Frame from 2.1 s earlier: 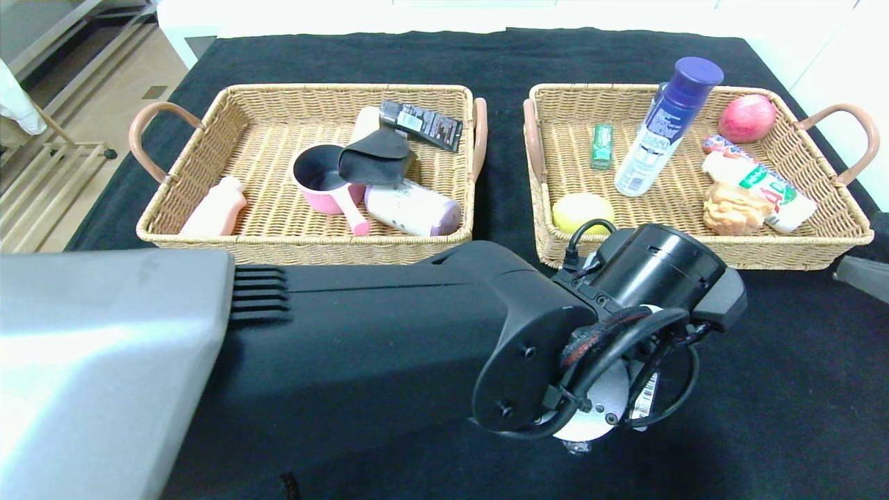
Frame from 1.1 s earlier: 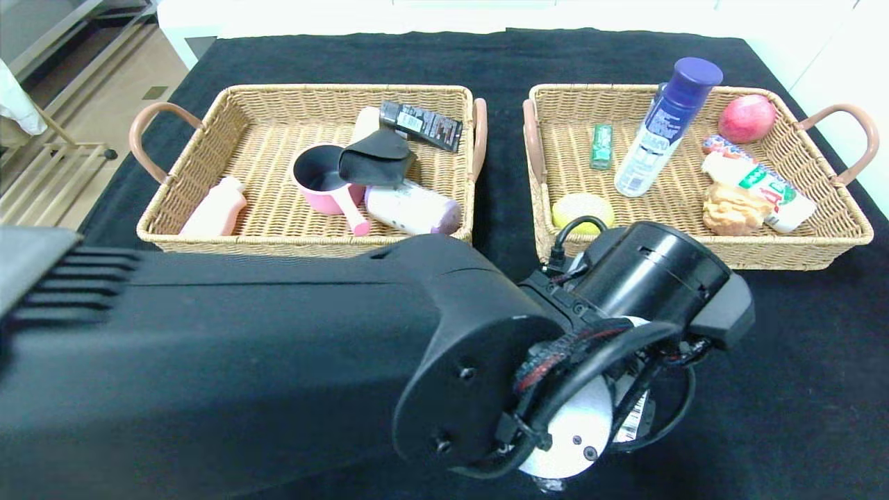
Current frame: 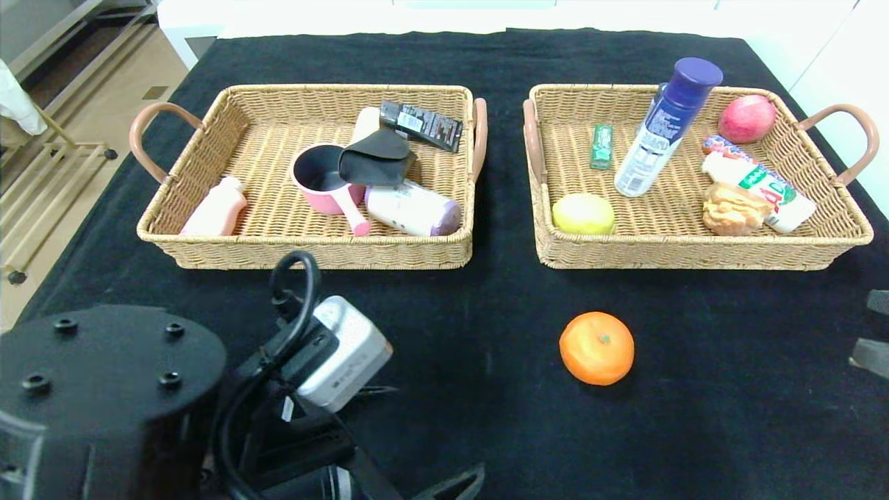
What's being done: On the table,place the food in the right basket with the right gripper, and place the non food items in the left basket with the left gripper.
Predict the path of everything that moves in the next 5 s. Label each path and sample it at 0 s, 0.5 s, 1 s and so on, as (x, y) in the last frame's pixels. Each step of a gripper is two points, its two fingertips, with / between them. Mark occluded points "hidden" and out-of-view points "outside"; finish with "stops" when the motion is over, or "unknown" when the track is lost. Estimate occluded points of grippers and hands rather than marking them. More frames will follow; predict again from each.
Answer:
orange: (597, 349) (597, 349) (597, 349) (597, 349) (597, 349) (597, 349) (597, 349) (597, 349) (597, 350) (613, 336) (629, 323)
robot's left gripper: (403, 397)/(485, 474) (346, 372)/(422, 444) (307, 345)/(385, 421) (305, 344)/(382, 421) (306, 346)/(383, 422) (306, 347)/(383, 423) (306, 348)/(384, 421) (308, 350)/(385, 424) stops
robot's right gripper: (869, 347)/(881, 298) (736, 342)/(797, 309) (609, 321)/(693, 321) (561, 336)/(649, 340) (557, 332)/(643, 336) (554, 338)/(639, 340) (558, 343)/(633, 343) (565, 345)/(625, 345) (565, 346)/(625, 346) (568, 341)/(629, 341) (591, 318)/(655, 317)

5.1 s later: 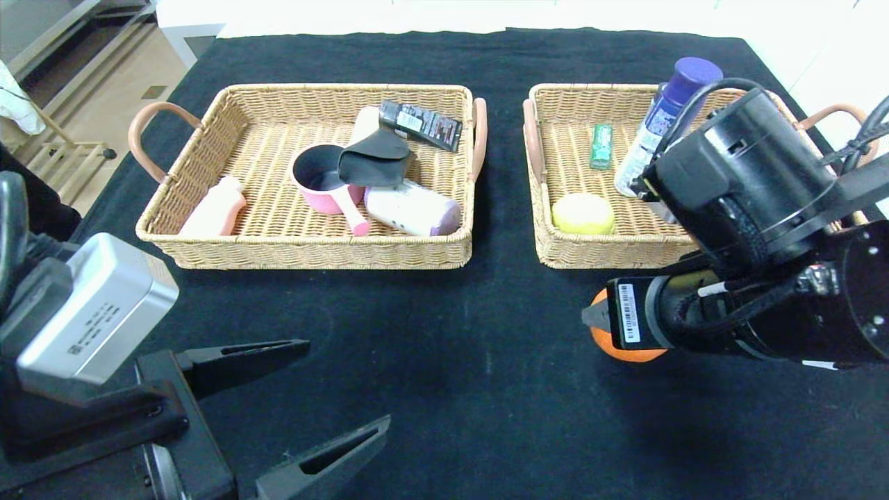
orange: (631, 321) (658, 279) (686, 238) (710, 198) (698, 196) (686, 193) (677, 200) stops
robot's left gripper: (305, 350)/(380, 428) (305, 350)/(380, 429) (310, 355)/(384, 436) (314, 360)/(388, 441) (314, 360)/(388, 442) (314, 360)/(388, 441) (314, 360)/(388, 442) (315, 361)/(388, 443) (316, 362)/(389, 444) (303, 342)/(379, 411) (238, 320)/(322, 363)
robot's right gripper: (597, 314)/(662, 312) (628, 274)/(695, 272) (656, 205)/(721, 211) (679, 182)/(743, 191) (671, 176)/(730, 187) (661, 178)/(717, 188) (656, 179)/(718, 190) (649, 178)/(723, 190) (647, 179)/(725, 192) (657, 205)/(740, 207) (740, 304)/(812, 269)

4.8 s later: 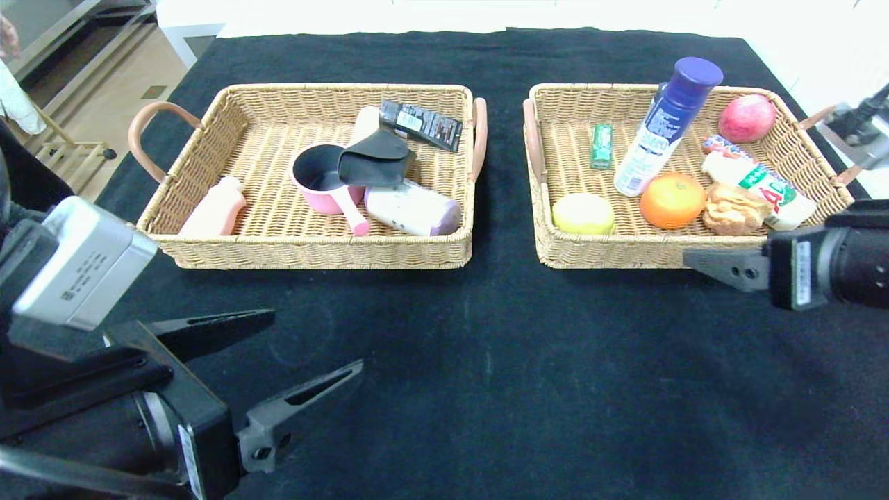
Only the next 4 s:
robot's left gripper: (269, 318)/(351, 371) (160, 358)/(248, 396) (16, 433)/(107, 478) outside outside outside outside outside outside
robot's right gripper: (694, 258)/(774, 240) (856, 420)/outside outside outside outside outside outside outside outside

